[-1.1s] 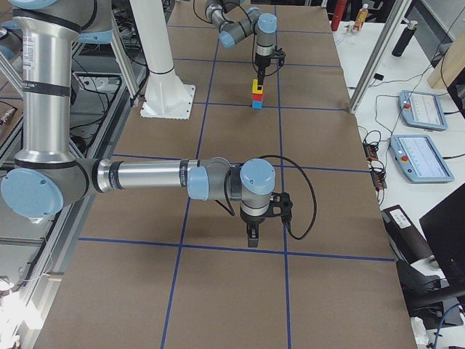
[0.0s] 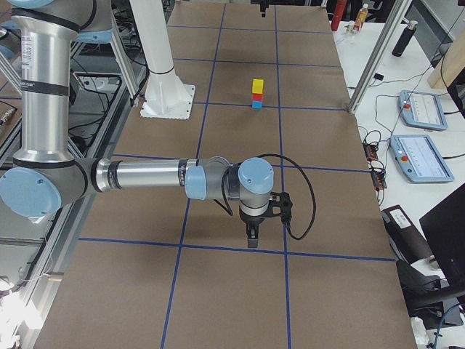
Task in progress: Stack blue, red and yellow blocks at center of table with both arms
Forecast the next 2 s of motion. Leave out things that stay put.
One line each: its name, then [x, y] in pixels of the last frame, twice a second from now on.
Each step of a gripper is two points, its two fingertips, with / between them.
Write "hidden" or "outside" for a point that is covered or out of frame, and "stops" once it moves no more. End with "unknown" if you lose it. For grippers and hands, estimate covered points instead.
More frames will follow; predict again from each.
robot's left gripper: [267, 8]/[264, 16] outside stops

